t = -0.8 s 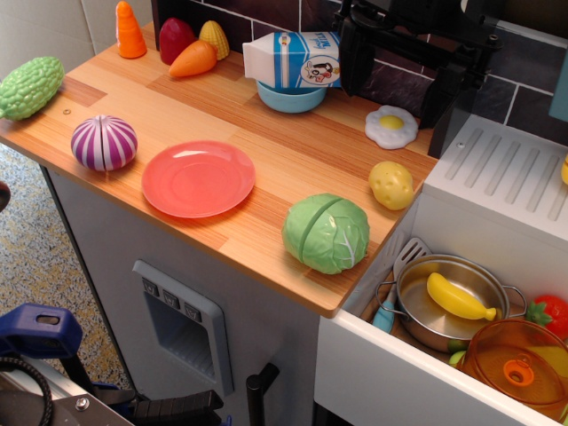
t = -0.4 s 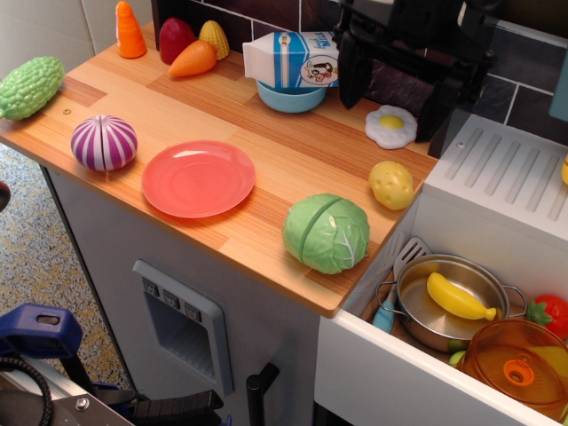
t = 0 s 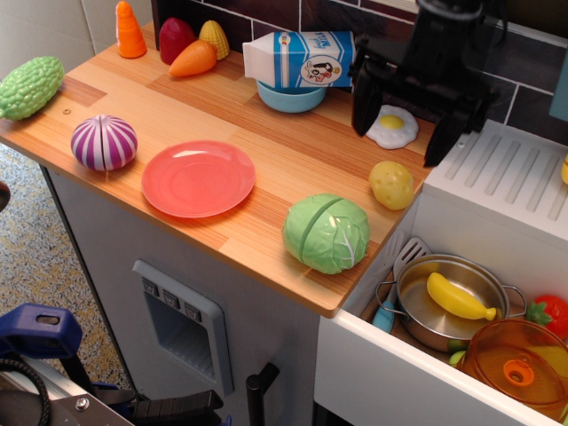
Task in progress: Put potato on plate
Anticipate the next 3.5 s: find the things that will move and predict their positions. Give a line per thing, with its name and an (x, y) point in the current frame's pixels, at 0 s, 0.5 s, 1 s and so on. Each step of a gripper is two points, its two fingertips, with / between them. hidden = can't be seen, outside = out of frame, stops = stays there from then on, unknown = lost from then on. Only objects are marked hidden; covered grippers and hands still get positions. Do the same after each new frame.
yellow toy potato: (391, 185) (391, 185) (391, 185) (383, 183) (363, 181) (274, 124) (197, 132) (181, 168)
black robot gripper: (360, 137)/(429, 167) (364, 154)/(429, 183) (358, 169)/(420, 195) (352, 181)/(406, 201) (338, 184)/(382, 203) (252, 125)/(292, 151) (181, 131)/(218, 157) (182, 137)/(222, 169)

